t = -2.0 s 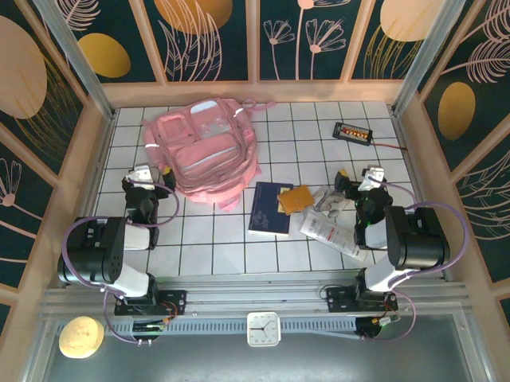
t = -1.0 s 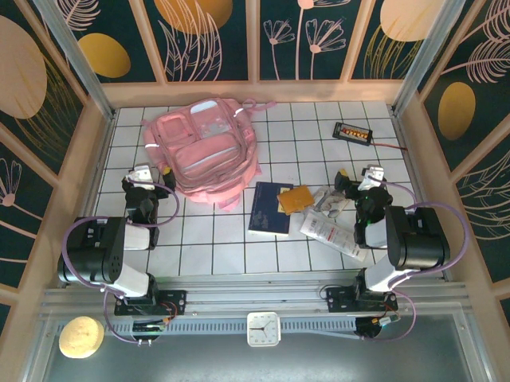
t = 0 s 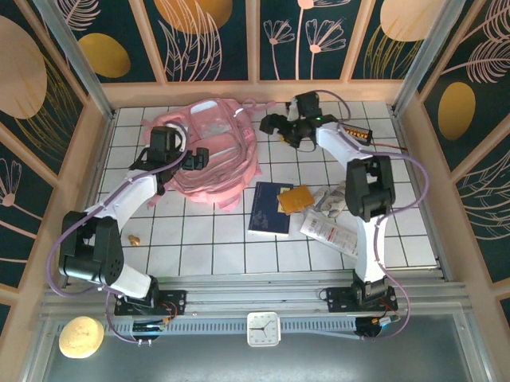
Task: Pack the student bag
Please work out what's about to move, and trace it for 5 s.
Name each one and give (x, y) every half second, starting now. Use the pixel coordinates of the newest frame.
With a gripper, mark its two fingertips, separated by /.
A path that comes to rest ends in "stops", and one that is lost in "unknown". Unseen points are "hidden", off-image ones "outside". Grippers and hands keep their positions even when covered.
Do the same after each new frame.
pink backpack: (204, 151) (204, 151) (202, 150) (207, 157) (205, 159) (206, 157) (209, 159) (213, 162) stops
robot's left gripper: (176, 151)/(203, 153) (182, 155)/(207, 157) (184, 157)/(208, 162) (197, 156)/(218, 163) (225, 175)/(240, 190) (221, 183)/(228, 190) (226, 191)/(227, 192) (228, 194)/(229, 195) (228, 182)/(228, 183) stops
robot's right gripper: (262, 129)/(280, 139) (246, 146)/(259, 155) (248, 151)/(250, 152) (252, 146)/(253, 147) (245, 158)/(247, 159) (243, 159)/(245, 160) (260, 139)/(273, 145) (274, 143)/(283, 137) (276, 157)/(281, 153) (272, 151)/(276, 143) (263, 155)/(266, 147)

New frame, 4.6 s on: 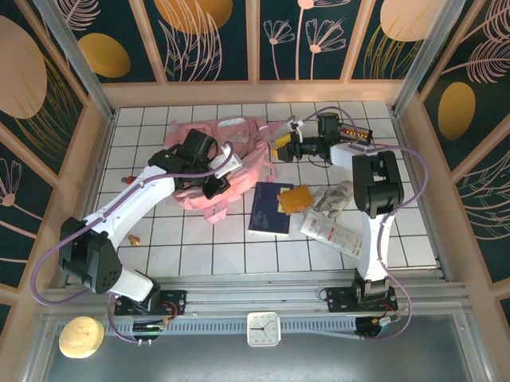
pink backpack: (217, 162) (217, 162) (217, 162) (217, 162) (217, 162) (217, 162) (219, 161) (228, 160) (233, 160) (236, 160) (242, 161)
robot's left gripper: (227, 184)/(227, 185) (227, 186)/(227, 186) (226, 187)/(227, 187) (225, 186)/(225, 187) (226, 187)/(226, 187) (232, 189)/(233, 189) (241, 187)/(241, 187) (234, 177)/(251, 198) (223, 204)/(232, 215) (230, 208)/(233, 211) (229, 207)/(232, 210)
robot's right gripper: (272, 151)/(275, 144) (263, 155)/(265, 147) (264, 153)/(265, 151) (266, 159)/(267, 158) (266, 159)/(267, 159) (262, 171)/(262, 170) (260, 175)/(260, 174) (263, 183)/(263, 183) (282, 167)/(283, 166) (282, 180)/(283, 180) (279, 194)/(280, 193)

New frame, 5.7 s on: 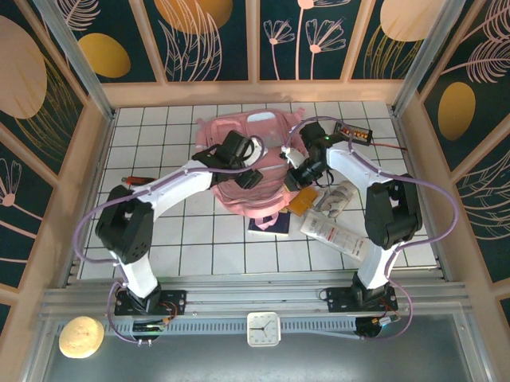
pink backpack: (252, 161) (251, 159) (251, 158) (250, 157) (248, 153) (248, 149) (254, 145) (257, 142) (259, 141) (261, 142) (265, 144)
robot's left gripper: (242, 162)/(256, 176) (250, 175)/(258, 184) (255, 176)/(255, 176) (255, 167)/(255, 168) (249, 159)/(249, 159) (252, 149)/(252, 149) (260, 147)/(261, 147) (269, 136)/(269, 136) (267, 138)/(268, 137) (260, 121)/(278, 113) (198, 160)/(219, 145)
robot's right gripper: (287, 189)/(288, 188) (287, 188)/(288, 188) (286, 188)/(287, 187) (279, 182)/(280, 181) (274, 182)/(275, 182) (262, 190)/(263, 190) (248, 189)/(250, 189) (239, 188)/(240, 188) (227, 183)/(228, 183) (247, 175)/(248, 175) (259, 185)/(260, 185)

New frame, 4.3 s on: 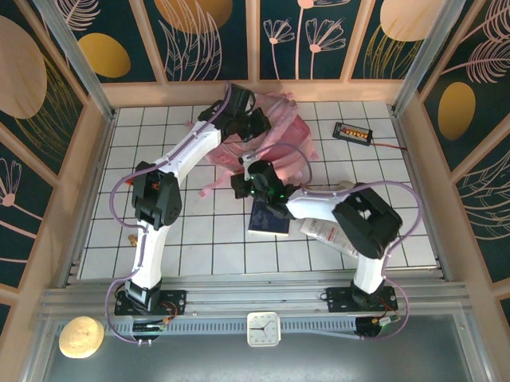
pink backpack: (260, 141) (263, 143) (265, 145) (265, 146) (265, 148) (265, 149) (265, 151) (265, 152) (266, 151) (266, 148) (262, 145)
robot's left gripper: (267, 128)/(269, 127) (229, 143)/(253, 134) (212, 178)/(227, 163) (222, 168)/(223, 168) (219, 165)/(220, 164) (219, 168)/(224, 162) (212, 164)/(234, 158) (222, 160)/(245, 164) (227, 159)/(249, 168) (255, 149)/(273, 162) (264, 153)/(264, 154)
robot's right gripper: (233, 178)/(234, 178) (258, 184)/(259, 183) (259, 187)/(260, 187) (257, 190)/(258, 190) (243, 198)/(244, 198) (239, 198)/(247, 199) (280, 175)/(291, 180) (294, 171)/(301, 175) (296, 166)/(296, 166) (278, 126)/(278, 126) (287, 150)/(294, 155)

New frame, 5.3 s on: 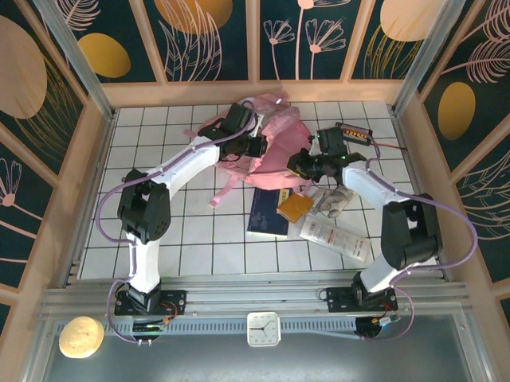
pink backpack: (258, 144) (257, 142) (241, 142) (236, 143) (233, 143) (233, 142) (232, 142) (232, 142) (231, 141) (227, 138) (225, 141)
dark blue book: (270, 210) (270, 210) (270, 210) (270, 210) (270, 210) (270, 211) (270, 211) (270, 210) (263, 206) (252, 186) (251, 168)
orange wallet: (295, 207) (295, 207) (295, 207) (295, 206) (297, 204) (298, 201) (300, 199) stops
robot's left gripper: (261, 147)/(262, 147) (236, 125)/(237, 125) (226, 126)/(227, 126) (216, 141)/(236, 139) (229, 193)/(250, 189) (235, 202)/(254, 196) (240, 211)/(258, 205) (252, 210)/(268, 206) (246, 212)/(266, 209) (221, 176)/(241, 168) (225, 160)/(243, 151)
robot's right gripper: (287, 167)/(290, 169) (285, 180)/(285, 180) (274, 160)/(284, 163) (269, 219)/(281, 221) (283, 218)/(295, 222) (287, 212)/(300, 216) (281, 220)/(293, 224) (281, 219)/(286, 221) (276, 212)/(277, 212) (264, 188)/(265, 188) (280, 197)/(281, 197)

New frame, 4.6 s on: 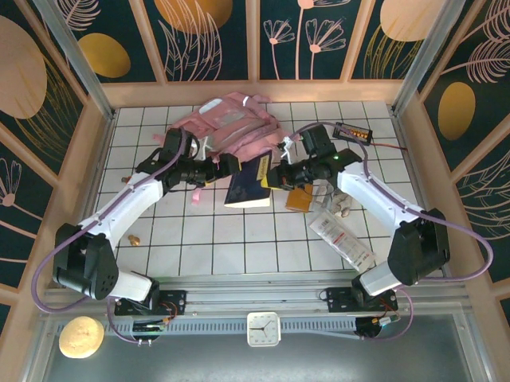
pink backpack: (226, 137) (224, 142) (223, 146) stops
dark blue book: (249, 181) (252, 164) (254, 147) (250, 146) (254, 143) (253, 144) (253, 144) (253, 141) (254, 144) (275, 148) (308, 153)
robot's left gripper: (220, 177)/(240, 168) (226, 159)/(245, 150) (238, 152)/(250, 142) (245, 149)/(246, 148) (249, 146)/(249, 145) (248, 149)/(248, 148) (249, 139)/(249, 138) (247, 142)/(248, 141) (248, 145)/(249, 144) (230, 158)/(252, 157) (240, 172)/(253, 178)
robot's right gripper: (263, 185)/(264, 185) (290, 191)/(290, 191) (276, 154)/(276, 154) (266, 151)/(274, 156) (265, 147)/(271, 153) (258, 146)/(262, 151) (261, 154)/(268, 162) (259, 147)/(263, 152) (268, 147)/(268, 148) (304, 152)/(304, 153) (317, 156)/(318, 157)

